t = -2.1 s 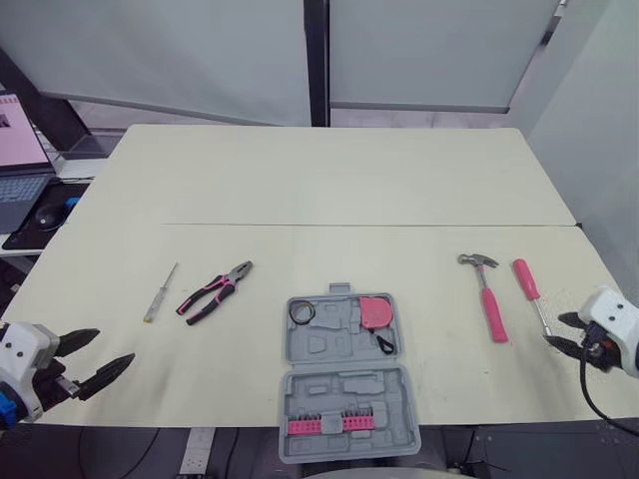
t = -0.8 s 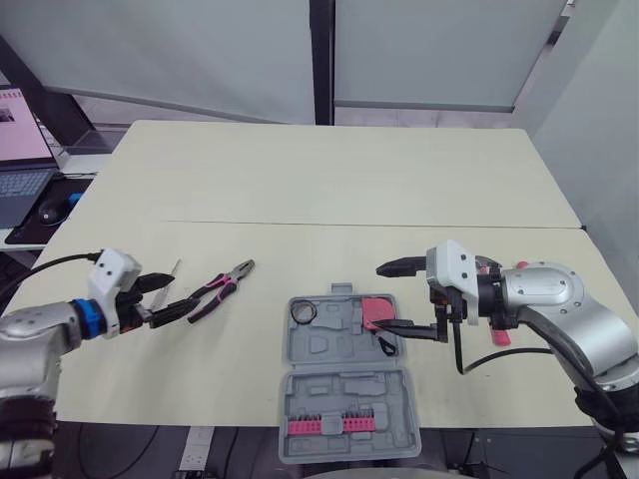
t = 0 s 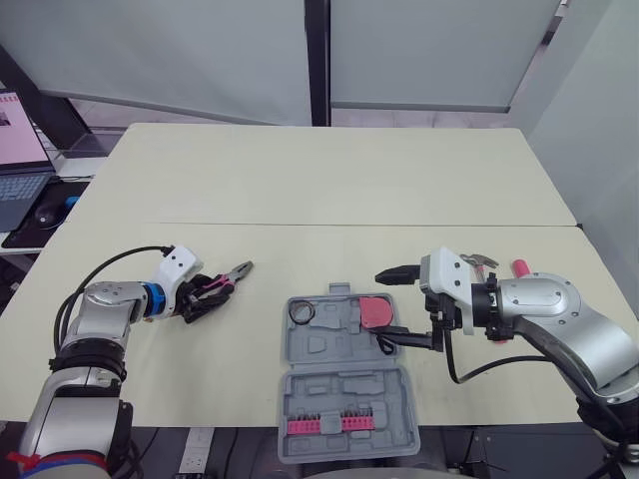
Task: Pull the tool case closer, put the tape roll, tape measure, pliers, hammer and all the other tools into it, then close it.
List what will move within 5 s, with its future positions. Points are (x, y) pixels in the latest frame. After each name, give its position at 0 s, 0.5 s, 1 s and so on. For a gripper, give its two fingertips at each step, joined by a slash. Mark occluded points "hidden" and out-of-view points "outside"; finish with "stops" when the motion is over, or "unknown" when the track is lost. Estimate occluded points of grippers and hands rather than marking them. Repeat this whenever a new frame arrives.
pink and black pliers: (215, 292) (253, 308) (291, 324) (322, 337) (325, 337) (327, 337) (326, 334) (333, 327) (339, 334) (331, 340) (328, 342)
left gripper: (215, 280)/(229, 296) (252, 295)/(261, 316) (290, 309)/(294, 336) (320, 320)/(321, 352) (322, 321)/(325, 352) (324, 321)/(327, 351) (318, 315)/(318, 354) (288, 312)/(287, 364) (257, 321)/(259, 372) (258, 319)/(260, 369) (261, 316)/(264, 366)
right gripper: (374, 278)/(369, 330) (370, 292)/(365, 345) (366, 306)/(361, 359) (360, 316)/(356, 369) (350, 316)/(347, 364) (342, 318)/(339, 357) (345, 322)/(343, 343) (358, 315)/(357, 335) (362, 323)/(361, 338) (352, 330)/(352, 344) (349, 332)/(348, 342)

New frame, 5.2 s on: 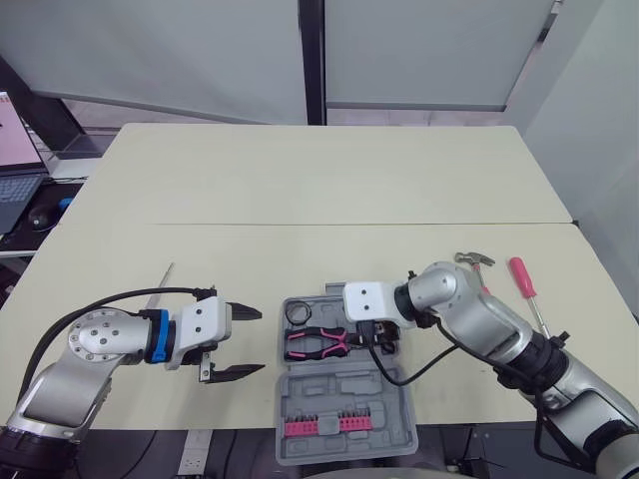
grey tool case: (346, 375) (346, 375) (346, 375) (346, 375) (346, 375) (346, 373) (344, 365) (339, 347) (334, 329) stops
pink and black pliers: (327, 342) (327, 342) (327, 342) (327, 342) (328, 342) (333, 340) (334, 333) (330, 316) (326, 301) stops
black tape roll: (302, 311) (302, 311) (302, 311) (302, 311) (302, 311) (306, 308) (307, 302) (304, 287) (299, 273) stops
pink tape measure: hidden hidden hidden hidden (376, 313) (379, 313) (379, 309) (374, 294) (367, 279) stops
left gripper: (263, 315)/(266, 365) (262, 319)/(267, 369) (259, 324)/(266, 373) (259, 349)/(262, 373) (262, 368)/(264, 372) (282, 361)/(284, 364) (293, 350)/(295, 353) (290, 333)/(292, 336) (288, 317)/(290, 320) (287, 314)/(289, 317) (268, 311)/(270, 314)
right gripper: (348, 332)/(347, 340) (318, 326)/(318, 332) (321, 330)/(321, 336) (380, 336)/(380, 341) (423, 342)/(423, 346) (406, 353)/(406, 356) (394, 353)/(393, 356) (388, 336)/(387, 339) (381, 320)/(380, 323) (379, 316)/(378, 319) (392, 307)/(391, 310)

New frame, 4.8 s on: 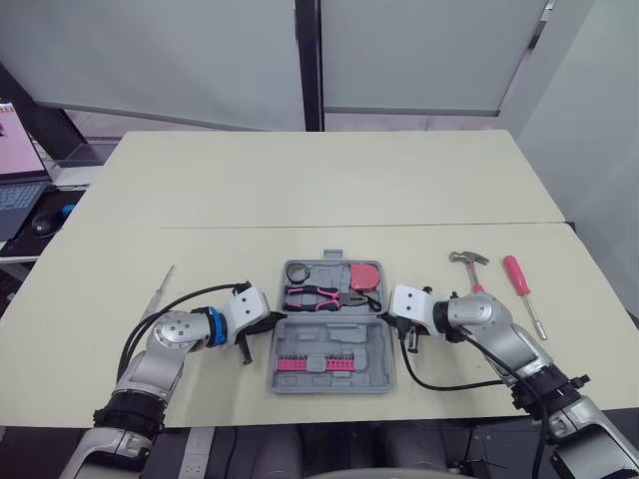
clear tester screwdriver: (159, 295) (159, 295) (159, 295) (159, 295) (159, 295) (159, 295) (156, 295) (154, 295) (175, 300) (231, 310) (287, 321)
left gripper: (286, 314)/(288, 317) (216, 302)/(219, 305) (97, 340)/(131, 344) (75, 358)/(118, 362) (78, 367)/(123, 372) (82, 376)/(128, 381) (106, 344)/(142, 348) (131, 312)/(157, 314) (170, 297)/(187, 299) (230, 307)/(241, 312) (290, 317)/(295, 324)
right gripper: (378, 314)/(377, 317) (428, 285)/(427, 289) (524, 299)/(507, 311) (503, 288)/(487, 312) (449, 268)/(441, 304) (396, 247)/(394, 296) (383, 254)/(381, 304) (369, 260)/(367, 311) (366, 267)/(364, 318) (380, 275)/(377, 325) (394, 283)/(390, 332)

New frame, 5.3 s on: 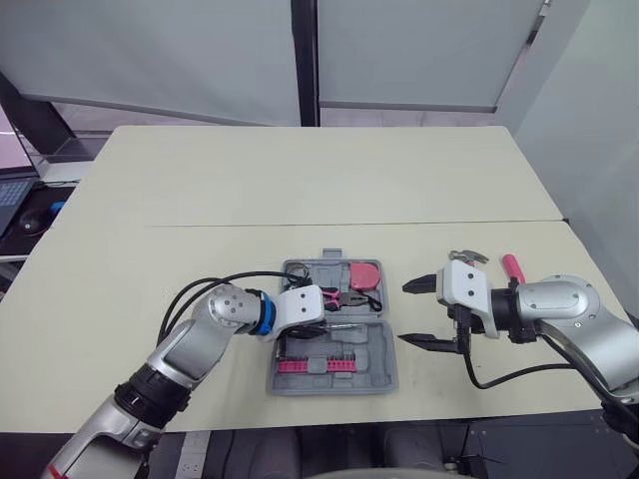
left gripper: (326, 323)/(327, 331) (325, 325)/(327, 333) (324, 319)/(326, 338) (321, 313)/(323, 341) (318, 320)/(319, 332) (311, 318)/(312, 323) (290, 304)/(292, 309) (161, 323)/(178, 329) (136, 345)/(177, 354) (175, 319)/(211, 337) (241, 284)/(267, 318)
right gripper: (402, 288)/(397, 336) (404, 292)/(399, 339) (405, 294)/(401, 341) (406, 294)/(401, 341) (406, 293)/(401, 340) (409, 287)/(403, 333) (416, 270)/(405, 316) (542, 279)/(512, 307) (574, 320)/(543, 344) (534, 293)/(506, 317) (482, 268)/(458, 290)

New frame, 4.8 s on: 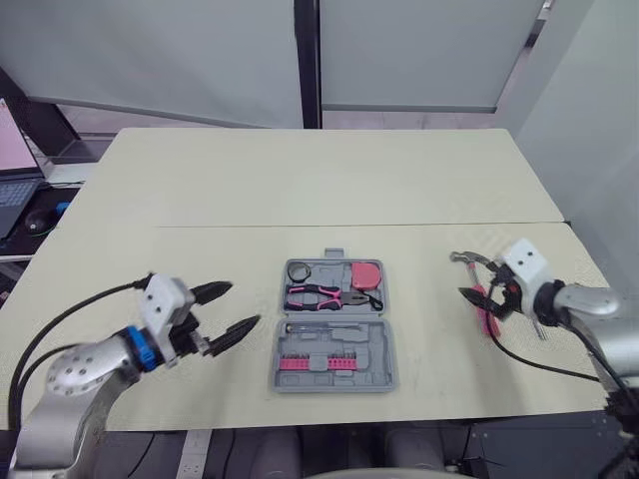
pink-handled hammer: (484, 294) (482, 302) (479, 310) (476, 318) (453, 335) (437, 344) (435, 343) (434, 343) (438, 341) (445, 338) (450, 330)
left gripper: (233, 283)/(261, 316) (253, 284)/(277, 322) (273, 285)/(293, 327) (293, 286)/(309, 332) (291, 302)/(305, 350) (290, 311)/(304, 360) (294, 311)/(308, 362) (300, 315)/(313, 368) stops
right gripper: (485, 263)/(458, 288) (478, 274)/(458, 293) (471, 285)/(458, 298) (464, 296)/(458, 302) (446, 312)/(438, 315) (436, 317)/(424, 321) (435, 307)/(419, 315) (430, 297)/(418, 308) (435, 293)/(425, 306) (448, 294)/(438, 308) (460, 297)/(451, 311)

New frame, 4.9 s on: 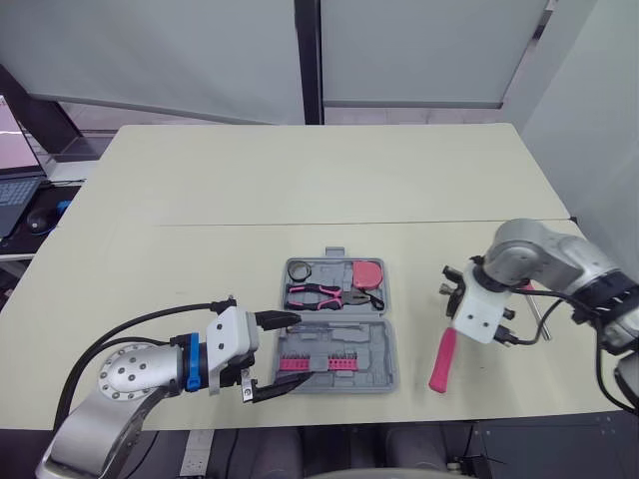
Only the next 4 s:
pink-handled hammer: (450, 336) (450, 304) (440, 306) (424, 292) (424, 292) (425, 292) (433, 287) (414, 300) (371, 326)
left gripper: (302, 318)/(313, 372) (292, 303)/(308, 354) (299, 298)/(313, 347) (306, 295)/(321, 345) (300, 298)/(314, 350) (297, 294)/(311, 348) (283, 287)/(298, 340) (243, 307)/(257, 358) (221, 328)/(229, 382)
right gripper: (458, 294)/(448, 309) (467, 305)/(462, 315) (450, 315)/(444, 321) (431, 299)/(423, 305) (437, 299)/(420, 305) (437, 297)/(423, 303) (443, 290)/(436, 297) (426, 296)/(423, 304) (386, 318)/(385, 327)

